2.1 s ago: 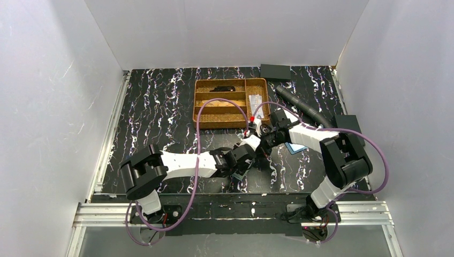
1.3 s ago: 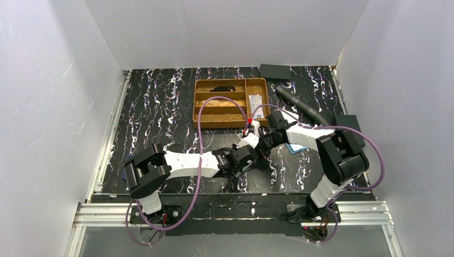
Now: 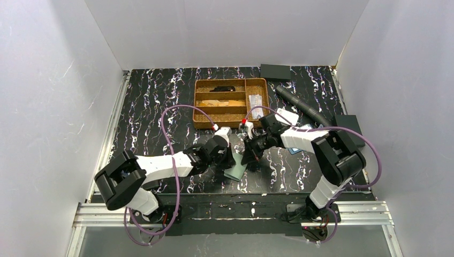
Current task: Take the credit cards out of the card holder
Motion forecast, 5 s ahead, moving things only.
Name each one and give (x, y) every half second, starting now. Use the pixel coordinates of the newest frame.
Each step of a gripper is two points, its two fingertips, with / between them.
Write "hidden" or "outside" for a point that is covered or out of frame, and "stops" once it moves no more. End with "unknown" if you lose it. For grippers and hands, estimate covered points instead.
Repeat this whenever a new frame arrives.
green card holder: (236, 168) (235, 168) (235, 168) (235, 168) (235, 168) (235, 168) (235, 168) (240, 167) (246, 165) (242, 164) (232, 163)
robot's left gripper: (236, 161)/(236, 161) (221, 158)/(221, 158) (232, 158)/(240, 164) (230, 158)/(236, 161) (233, 159)/(233, 159) (217, 159)/(217, 159) (222, 165)/(222, 165) (237, 155)/(237, 155) (243, 152)/(243, 152) (212, 156)/(212, 156) (196, 166)/(198, 166)
robot's right gripper: (241, 163)/(242, 163) (240, 163)/(240, 163) (240, 163)/(240, 163) (240, 163)/(240, 163) (240, 163)/(240, 163) (240, 164)/(240, 163) (242, 169)/(243, 161) (247, 159)/(251, 152) (252, 148)/(259, 143) (254, 149)/(260, 143) (252, 154)/(257, 146)

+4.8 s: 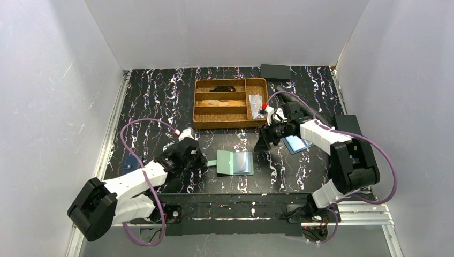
green card holder: (235, 163) (227, 163) (228, 164) (228, 164) (228, 164) (222, 162) (212, 162) (208, 164) stops
orange credit card: hidden hidden hidden hidden hidden (226, 158) (219, 159) (214, 161) stops
robot's left gripper: (206, 160)/(206, 160) (192, 163)/(201, 161) (213, 159)/(224, 160) (225, 162)/(242, 168) (226, 161)/(242, 167) (227, 163)/(235, 165) (220, 162)/(220, 162) (206, 165)/(209, 164) (189, 173)/(195, 171) (180, 166)/(198, 162) (196, 156)/(212, 156)
robot's right gripper: (254, 149)/(260, 143) (251, 155)/(256, 148) (251, 155)/(256, 148) (252, 155)/(257, 148) (252, 155)/(257, 147) (252, 155)/(257, 147) (252, 155)/(257, 148) (252, 155)/(257, 148) (250, 157)/(255, 149) (251, 160)/(256, 151) (255, 165)/(257, 154)

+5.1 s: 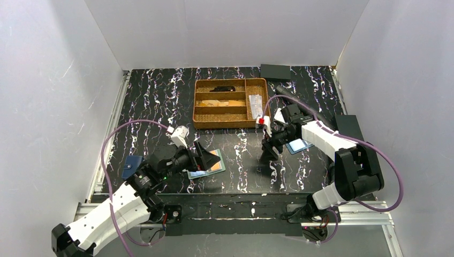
green card holder: (206, 164) (206, 164) (206, 164) (206, 164) (206, 164) (206, 164) (207, 164) (208, 164) (216, 164) stops
orange credit card: (214, 161) (214, 161) (214, 161) (214, 161) (214, 161) (214, 161) (214, 161) (216, 162) (224, 161) stops
robot's left gripper: (207, 156)/(220, 157) (215, 160)/(228, 162) (216, 161)/(229, 162) (206, 163)/(219, 162) (204, 163)/(214, 161) (204, 163)/(213, 162) (204, 163)/(213, 162) (214, 163)/(218, 163) (219, 161)/(224, 160) stops
robot's right gripper: (260, 160)/(262, 149) (267, 156)/(270, 145) (251, 156)/(253, 145) (230, 148)/(231, 146) (215, 156)/(216, 155) (213, 157)/(214, 157) (214, 159)/(215, 158) (218, 161)/(219, 159) (229, 153)/(231, 150) (226, 154)/(229, 153) (224, 154)/(227, 154)

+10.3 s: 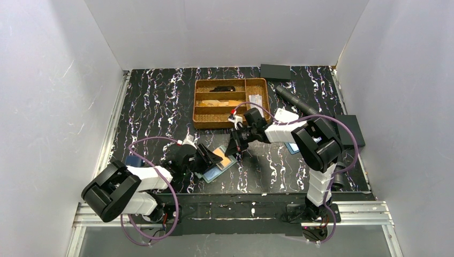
green card holder: (216, 164) (215, 164) (214, 164) (214, 164) (214, 164) (214, 164) (214, 164) (212, 165) (207, 169) stops
orange credit card: (221, 158) (219, 159) (218, 159) (218, 159) (217, 159) (216, 160) (216, 160) (215, 160) (210, 163) (207, 167) (208, 167)
robot's left gripper: (216, 164)/(221, 160) (210, 165)/(216, 160) (210, 164)/(214, 160) (211, 164)/(214, 161) (211, 164)/(213, 161) (211, 164)/(211, 164) (211, 164)/(211, 164) (209, 164)/(209, 164) (203, 169)/(203, 169) (201, 174)/(201, 174) (204, 168)/(204, 168)
robot's right gripper: (225, 155)/(225, 155) (223, 155)/(223, 155) (222, 156)/(222, 156) (222, 157)/(222, 157) (222, 157)/(222, 157) (222, 157)/(222, 157) (222, 157)/(222, 157) (220, 158)/(221, 158) (221, 158)/(221, 158) (224, 159)/(226, 158) (224, 165)/(227, 159)

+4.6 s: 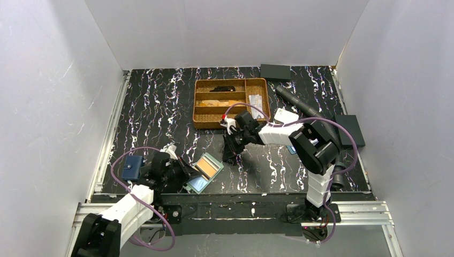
green card holder: (203, 173) (205, 171) (214, 164) stops
orange credit card: (206, 168) (209, 167) (219, 162) (217, 162) (209, 160) (209, 154) (216, 153) (221, 151) (227, 142) (229, 139) (232, 136)
robot's left gripper: (201, 174)/(201, 174) (203, 169)/(203, 169) (214, 161)/(214, 161) (209, 161)/(209, 161) (203, 159)/(203, 159) (206, 152)/(206, 152) (213, 153)/(213, 153) (211, 150)/(215, 150) (208, 149)/(214, 140) (223, 143)/(224, 129) (233, 136)/(232, 125)
robot's right gripper: (223, 158)/(225, 158) (224, 165)/(227, 159) (222, 163)/(224, 157) (221, 161)/(223, 158) (222, 158)/(225, 155) (223, 162)/(225, 154) (220, 156)/(221, 151) (221, 152)/(221, 152) (235, 135)/(235, 135) (241, 134)/(241, 134) (238, 133)/(238, 133)

